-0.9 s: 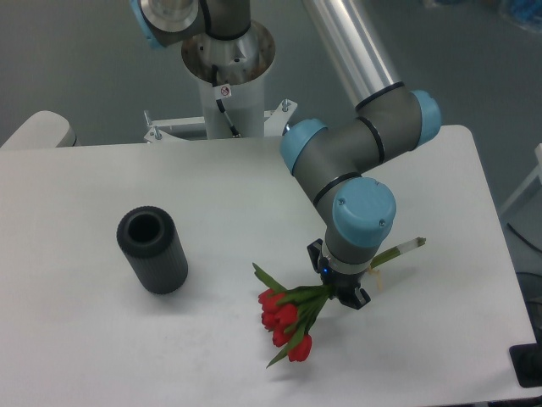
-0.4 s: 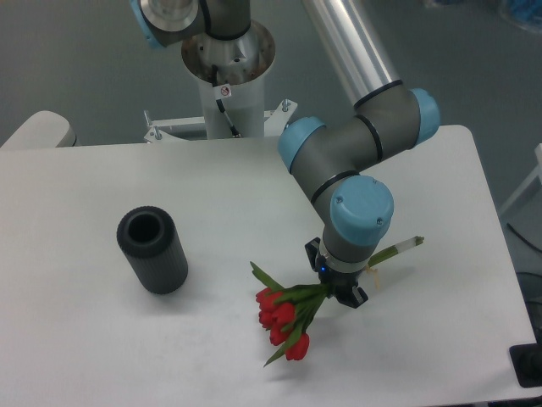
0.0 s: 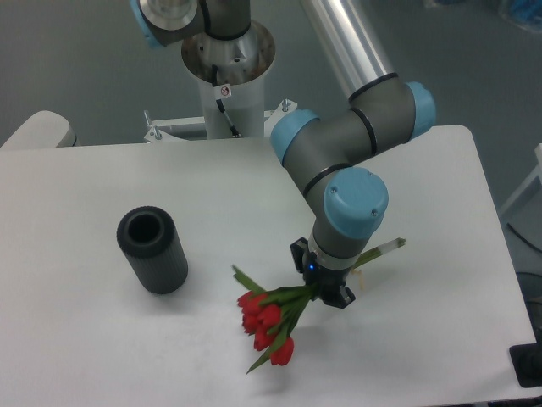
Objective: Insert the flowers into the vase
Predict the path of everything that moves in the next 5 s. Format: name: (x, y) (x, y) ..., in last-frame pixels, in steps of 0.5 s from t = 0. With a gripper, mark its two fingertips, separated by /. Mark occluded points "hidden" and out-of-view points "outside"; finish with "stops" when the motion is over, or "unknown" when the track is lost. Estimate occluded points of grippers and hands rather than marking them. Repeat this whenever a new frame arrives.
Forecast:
red tulip bouquet: (293, 307) (237, 323) (154, 329) (117, 290) (97, 256) (81, 222) (66, 189) (76, 195) (86, 203) (97, 211) (111, 221)
gripper: (312, 292)/(310, 289) (264, 309)/(262, 307) (185, 314)/(184, 312) (147, 291)/(145, 289) (114, 241)/(113, 238) (93, 208)/(91, 203) (92, 207)/(90, 202) (102, 217)/(98, 208) (107, 220)/(102, 209) (115, 233)/(107, 214) (129, 239)/(117, 214)

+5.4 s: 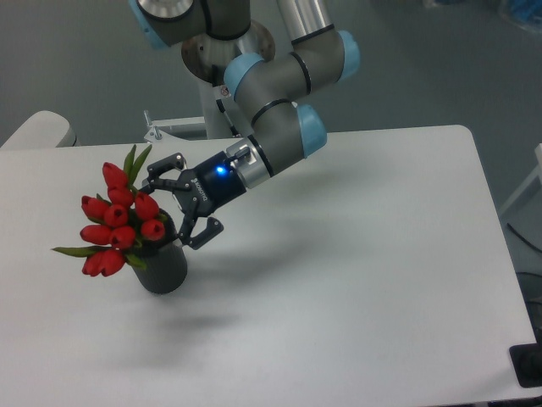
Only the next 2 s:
gripper: (158, 247)/(134, 201) (187, 249)/(159, 205) (246, 268)/(213, 228) (303, 290)/(266, 253) (350, 300)/(312, 266)

